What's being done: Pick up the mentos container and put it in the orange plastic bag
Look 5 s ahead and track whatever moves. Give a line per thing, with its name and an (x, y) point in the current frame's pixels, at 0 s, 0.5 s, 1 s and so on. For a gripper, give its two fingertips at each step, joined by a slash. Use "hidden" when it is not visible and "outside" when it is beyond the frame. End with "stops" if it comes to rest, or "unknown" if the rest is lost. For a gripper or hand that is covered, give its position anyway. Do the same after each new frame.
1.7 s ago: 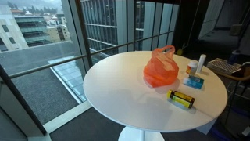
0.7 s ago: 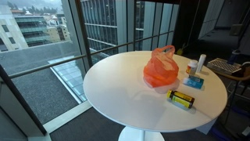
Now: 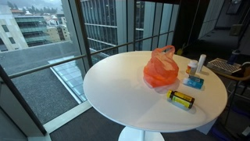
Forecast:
gripper: (236, 16)/(232, 15) (233, 21)/(228, 22) (227, 29)/(220, 30) (223, 36)/(212, 37) (226, 40)/(211, 40) (224, 41)/(210, 41) (215, 45)/(204, 47) (208, 54)/(198, 56) (207, 61)/(199, 65) (206, 63)/(198, 66) (201, 68)/(194, 73)

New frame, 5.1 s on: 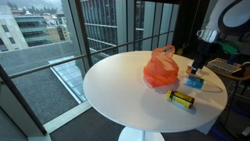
blue mentos container: (194, 82) (194, 82) (193, 82) (194, 81) (194, 76) (192, 65) (190, 60) (185, 60) (177, 60) (169, 60) (165, 60)
gripper: (200, 69)/(193, 73) (197, 73)/(191, 78) (197, 76)/(191, 81) (196, 78)/(192, 82) (196, 73)/(193, 77) (196, 63)/(192, 66) (193, 58)/(189, 60) (192, 59)/(188, 61) (184, 60)/(180, 62) (173, 59)/(168, 61) (167, 58)/(161, 60)

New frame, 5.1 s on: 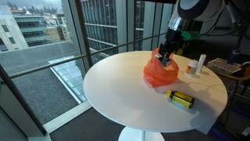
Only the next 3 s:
blue mentos container: (164, 60) (163, 65) (162, 69) (161, 74) stops
gripper: (166, 59)/(161, 61) (165, 64)/(160, 66) (166, 67)/(160, 70) (167, 66)/(160, 69) (171, 62)/(163, 65) (176, 52)/(169, 54) (186, 42)/(179, 45)

